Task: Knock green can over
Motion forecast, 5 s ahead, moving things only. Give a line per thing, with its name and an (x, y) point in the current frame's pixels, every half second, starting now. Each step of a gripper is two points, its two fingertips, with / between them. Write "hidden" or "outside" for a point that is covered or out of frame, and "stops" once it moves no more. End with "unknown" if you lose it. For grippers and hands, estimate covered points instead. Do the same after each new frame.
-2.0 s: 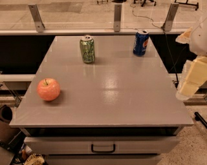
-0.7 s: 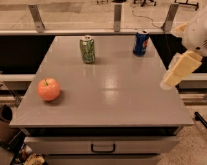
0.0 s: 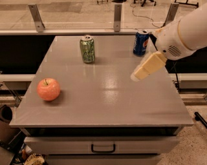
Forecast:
robot gripper: (133, 78)/(152, 33) (121, 71)/(141, 31) (109, 63)/(130, 29) (106, 63)/(127, 30) (99, 62)/(119, 32) (92, 61)/(111, 34) (85, 58)/(104, 33) (81, 58)/(100, 34) (80, 57)/(94, 39) (80, 55)/(89, 43) (79, 54)/(88, 44)

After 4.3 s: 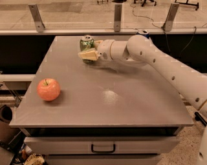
green soda can: (87, 50) (87, 49) (87, 49) (86, 49) (88, 50) (92, 51) (93, 51) (93, 50) (94, 52) (96, 53) (96, 54)
robot gripper: (80, 55)/(89, 43) (79, 54)/(88, 43) (79, 54)/(87, 44) (79, 54)/(86, 44) (81, 55)/(87, 45) (85, 56)/(90, 46) (87, 57)/(92, 47) (87, 57)/(92, 48) (89, 59)/(93, 49) (91, 61)/(95, 51) (92, 63)/(96, 53)

